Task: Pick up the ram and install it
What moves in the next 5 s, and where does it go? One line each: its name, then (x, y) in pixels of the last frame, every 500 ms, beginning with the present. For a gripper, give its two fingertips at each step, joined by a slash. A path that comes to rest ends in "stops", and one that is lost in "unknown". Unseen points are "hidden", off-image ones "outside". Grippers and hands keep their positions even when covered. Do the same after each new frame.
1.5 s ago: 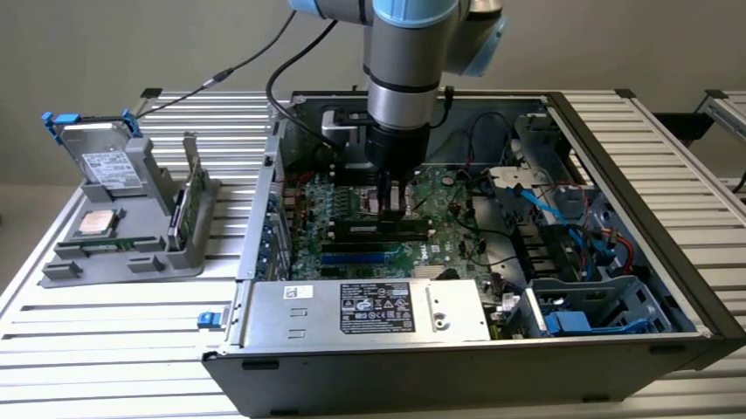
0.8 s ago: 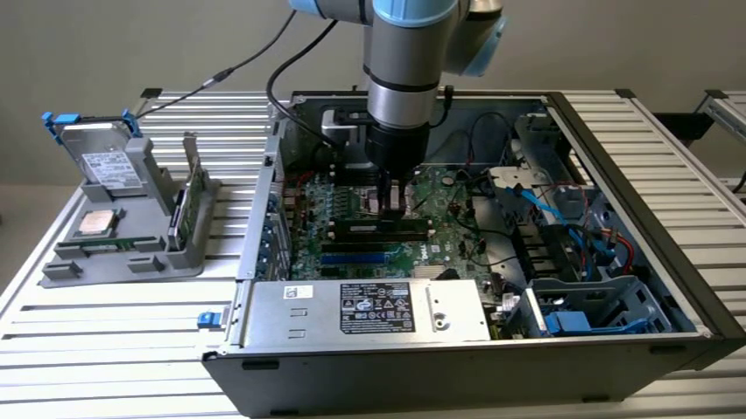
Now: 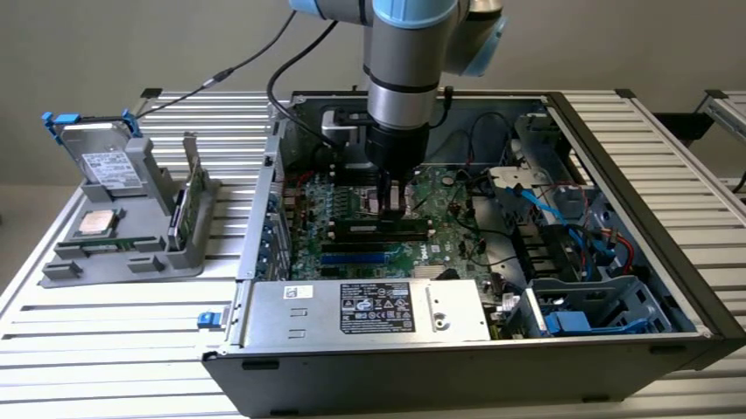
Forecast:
gripper: (384, 228)/(384, 229) (384, 228)/(384, 230) (384, 228)/(384, 230) (384, 229)/(384, 230) (384, 229)/(384, 231) (384, 229)/(384, 231) (383, 225)/(384, 235) (383, 219)/(385, 236) (384, 213)/(386, 230) (384, 210)/(386, 227) (384, 216)/(385, 222)

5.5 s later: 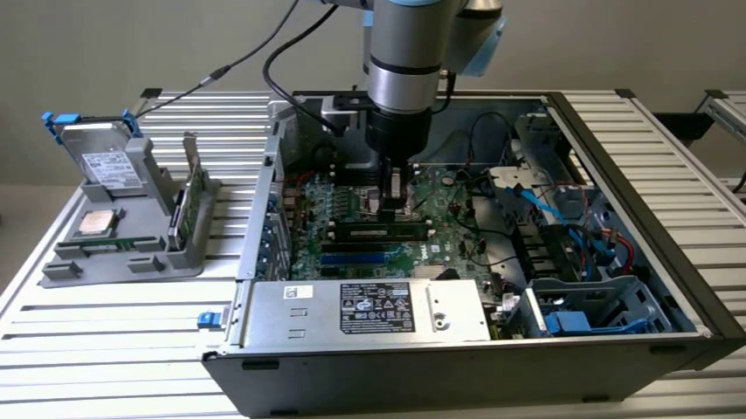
gripper: (385, 219)/(385, 219) (392, 218)/(392, 218) (401, 218)/(401, 218) (409, 218)/(409, 218) (409, 219)/(409, 219) (408, 221)/(408, 221) stops

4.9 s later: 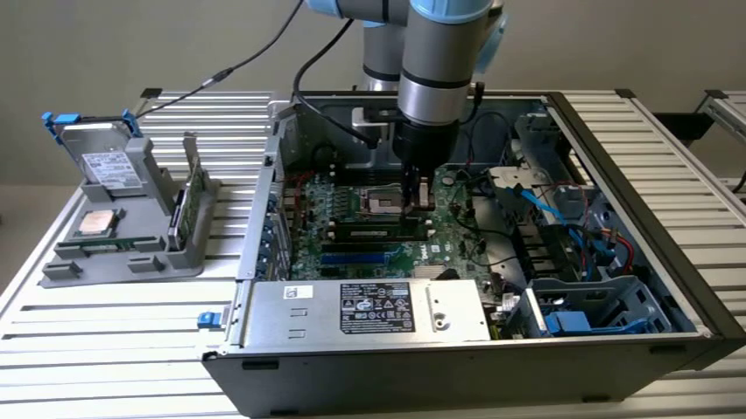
gripper: (408, 226)/(408, 226) (408, 227)/(408, 227) (408, 227)/(408, 227) (406, 224)/(406, 224) (400, 223)/(400, 223) (393, 223)/(393, 223) (387, 223)/(387, 224) (380, 224)/(380, 224) (374, 224)/(374, 224) stops

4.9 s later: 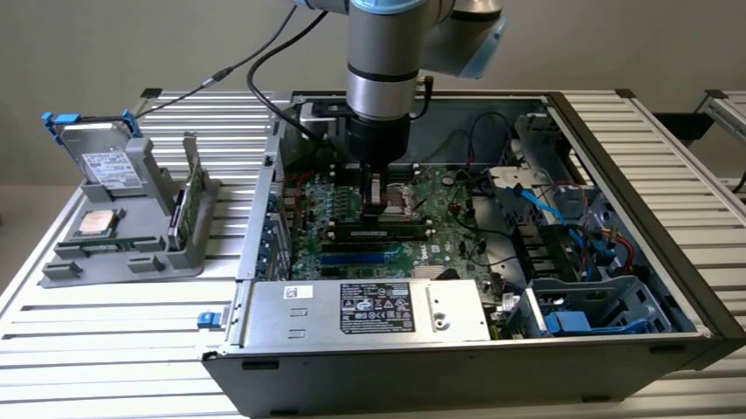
gripper: (368, 225)/(368, 225) (367, 226)/(367, 226) (367, 227)/(367, 227) (367, 229)/(367, 229) (367, 229)/(367, 229) (367, 226)/(367, 226) (367, 221)/(367, 221) (371, 218)/(371, 218) (377, 216)/(377, 216) (386, 217)/(386, 217) (391, 217)/(391, 217)

